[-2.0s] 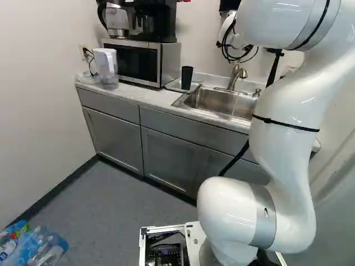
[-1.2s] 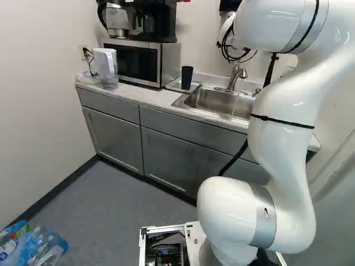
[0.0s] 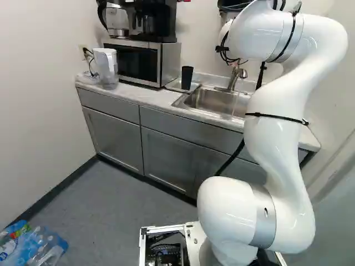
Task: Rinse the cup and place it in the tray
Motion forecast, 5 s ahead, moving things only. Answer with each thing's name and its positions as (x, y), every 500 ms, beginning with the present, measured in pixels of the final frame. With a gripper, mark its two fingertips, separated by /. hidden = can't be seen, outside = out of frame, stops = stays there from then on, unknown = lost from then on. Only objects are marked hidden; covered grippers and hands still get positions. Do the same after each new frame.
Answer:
black gripper with orange fingertips: (217, 52)/(240, 58) (217, 53)/(240, 59) (217, 54)/(240, 59) (216, 55)/(240, 60) (214, 55)/(239, 60) (212, 55)/(237, 60) (212, 63)/(237, 68) (211, 71)/(236, 75) (212, 78)/(237, 82) (213, 78)/(239, 82) (215, 79)/(241, 83)

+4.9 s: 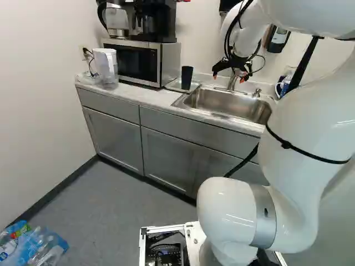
metal faucet handle: (236, 64) (234, 63) (231, 63) (230, 62) (228, 60) (227, 60) (227, 59) (227, 59) hidden hidden hidden
black gripper with orange fingertips: (215, 79)/(241, 83) (215, 79)/(241, 83) (215, 79)/(241, 83) (215, 79)/(241, 83) (215, 79)/(241, 83) (215, 79)/(241, 83) (215, 79)/(241, 83) (214, 80)/(239, 84) (211, 82)/(236, 86) (206, 87)/(230, 93) (199, 93)/(223, 104)

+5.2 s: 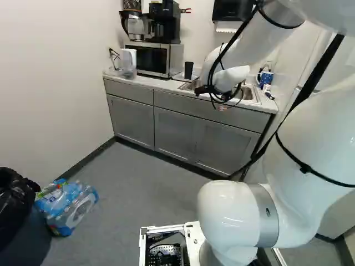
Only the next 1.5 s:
black gripper with orange fingertips: (197, 96)/(220, 109) (192, 105)/(216, 123) (187, 114)/(212, 137) (183, 121)/(209, 148)

